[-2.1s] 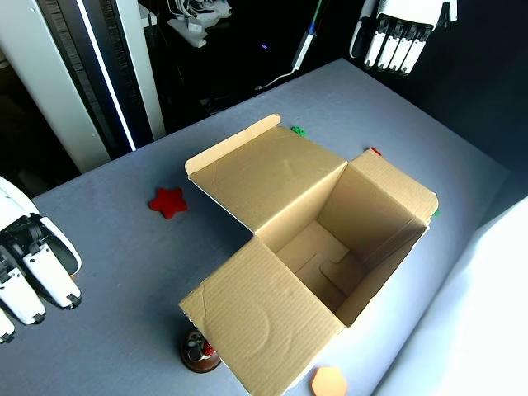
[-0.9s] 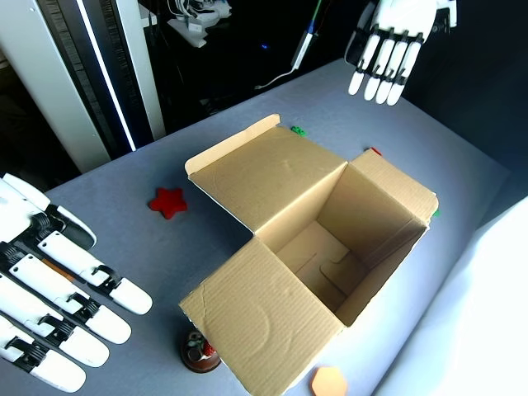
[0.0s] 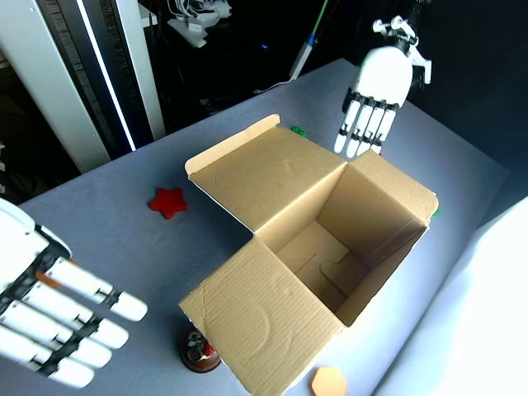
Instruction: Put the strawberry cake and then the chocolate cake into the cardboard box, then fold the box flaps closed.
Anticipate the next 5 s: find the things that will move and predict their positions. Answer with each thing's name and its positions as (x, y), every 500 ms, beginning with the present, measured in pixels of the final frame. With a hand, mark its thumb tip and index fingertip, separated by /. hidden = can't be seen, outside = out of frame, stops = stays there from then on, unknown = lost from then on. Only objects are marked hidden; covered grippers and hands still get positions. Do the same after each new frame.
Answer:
strawberry cake: hidden hidden hidden hidden hidden hidden hidden (391, 151) (399, 127) (409, 120) (415, 129)
left robot hand: (66, 256)/(143, 313) (64, 261)/(163, 299) stops
right robot hand: (346, 111)/(337, 151) (352, 134)/(352, 170) (358, 146)/(359, 178) (363, 157)/(366, 186) (368, 166)/(372, 192) (368, 164)/(373, 187) (367, 162)/(375, 182) (381, 143)/(385, 164) (390, 120)/(394, 141) (401, 109)/(401, 134) (405, 114)/(400, 147)

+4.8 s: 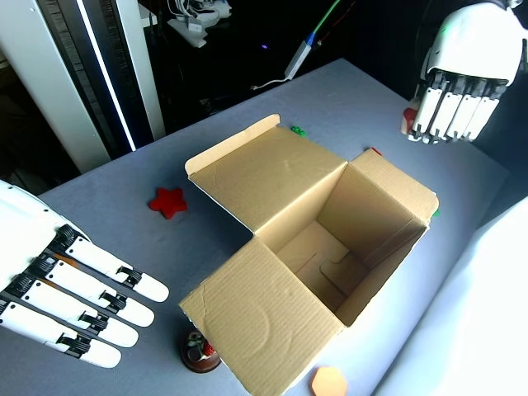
strawberry cake: (422, 122) (404, 139) (365, 177) (352, 198) (334, 258) (326, 251) (318, 244) (314, 242) stops
chocolate cake: (201, 351) (201, 351) (201, 351) (201, 351) (201, 351) (201, 351) (201, 351) hidden hidden (191, 344) (178, 365)
left robot hand: (66, 257)/(164, 295) (66, 258)/(164, 296) (68, 257)/(167, 295) (86, 266)/(153, 332) (84, 309)/(140, 394) (125, 310)/(183, 394) (167, 311)/(226, 392) (187, 312)/(243, 387) (189, 317)/(234, 378) (184, 318)/(220, 368) (174, 343)/(202, 379)
right robot hand: (414, 107)/(413, 138) (392, 124)/(380, 160) (353, 160)/(334, 201) (340, 175)/(315, 229) (345, 167)/(312, 236) (355, 136)/(344, 200) (365, 105)/(376, 164) (360, 96)/(379, 151) (348, 101)/(367, 152) (342, 106)/(359, 155) (338, 112)/(355, 160)

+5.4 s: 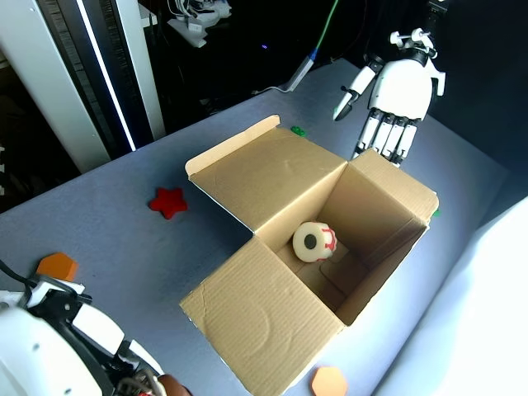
chocolate cake: (161, 394) (256, 292) hidden hidden hidden hidden hidden (293, 262) stops
left robot hand: (164, 378)/(186, 394) (243, 259)/(291, 294) (299, 188)/(342, 205) (303, 194)/(344, 206) (291, 183)/(383, 199) (257, 198)/(344, 253) (186, 245)/(241, 332) (127, 286)/(157, 391) (145, 277)/(182, 369) (158, 277)/(198, 356) (173, 273)/(215, 350)
right robot hand: (336, 119)/(353, 165) (337, 127)/(359, 168) (340, 130)/(364, 168) (341, 132)/(366, 169) (340, 135)/(366, 170) (340, 136)/(366, 171) (343, 139)/(372, 173) (351, 140)/(386, 174) (372, 137)/(414, 181) (362, 151)/(396, 205) (354, 164)/(380, 225)

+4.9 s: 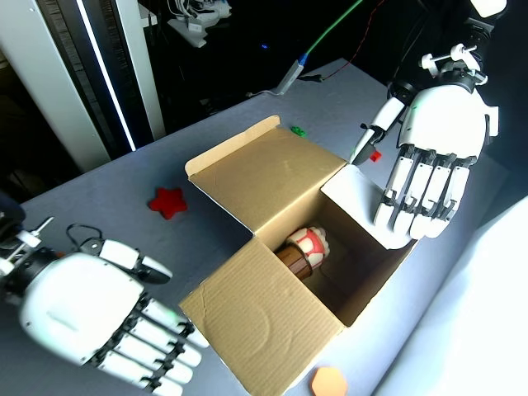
cardboard box: (318, 247) (318, 247) (318, 236) (318, 236) (318, 236) (318, 236) (318, 236) (319, 230) (325, 229) (338, 247) (336, 251)
left robot hand: (168, 276)/(210, 346) (194, 260)/(233, 365) (240, 193)/(309, 252) (247, 197)/(316, 250) (254, 201)/(323, 248) (250, 199)/(320, 258) (168, 234)/(214, 335) (140, 243)/(175, 358) (133, 243)/(164, 361) (138, 239)/(172, 352) (139, 238)/(174, 350)
right robot hand: (354, 163)/(380, 225) (354, 165)/(379, 224) (357, 159)/(380, 217) (354, 143)/(372, 197) (350, 127)/(365, 177) (327, 126)/(339, 168) (297, 121)/(298, 156) (295, 107)/(299, 144) (303, 95)/(312, 137) (326, 110)/(335, 164) (335, 158)/(349, 225)

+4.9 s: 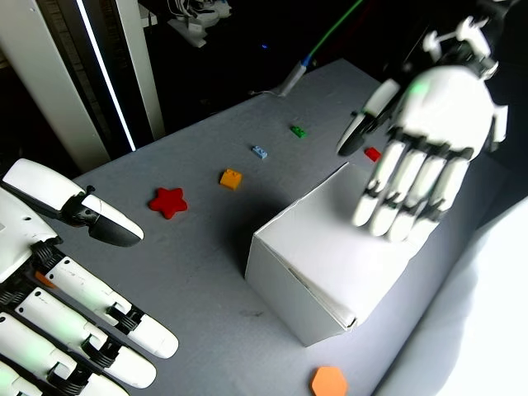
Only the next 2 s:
left robot hand: (139, 238)/(173, 350) (140, 238)/(175, 349) (141, 237)/(177, 345) (144, 231)/(171, 328) (141, 233)/(130, 304)
right robot hand: (342, 153)/(358, 224) (325, 140)/(332, 201) (312, 106)/(314, 157) (283, 77)/(288, 117) (270, 57)/(278, 98)

